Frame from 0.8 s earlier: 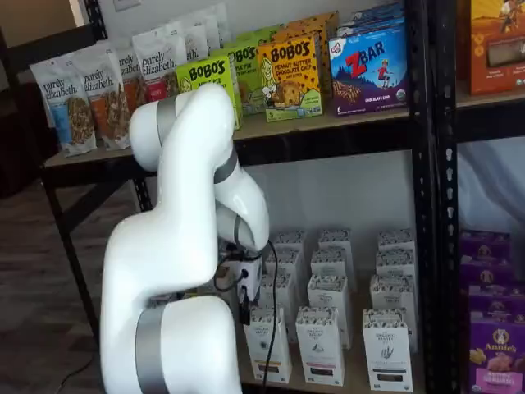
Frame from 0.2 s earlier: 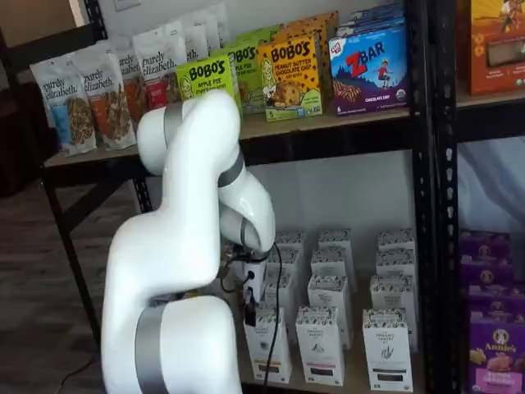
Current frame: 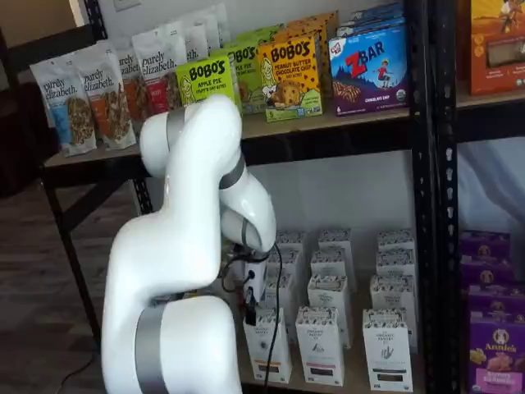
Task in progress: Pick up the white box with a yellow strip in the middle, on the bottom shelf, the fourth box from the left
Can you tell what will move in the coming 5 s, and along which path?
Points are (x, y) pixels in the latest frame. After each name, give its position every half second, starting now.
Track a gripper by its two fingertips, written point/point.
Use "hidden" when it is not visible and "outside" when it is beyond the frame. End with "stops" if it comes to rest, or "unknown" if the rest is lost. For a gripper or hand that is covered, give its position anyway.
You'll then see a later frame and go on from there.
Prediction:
gripper: (251, 316)/(258, 293) (254, 316)/(262, 294) (256, 318)/(264, 297) (258, 322)/(266, 301) (260, 326)/(267, 304) (261, 330)/(268, 307) (262, 330)/(269, 307) (262, 329)/(268, 312) (261, 329)/(267, 312) (262, 329)/(266, 315) (262, 328)/(265, 316)

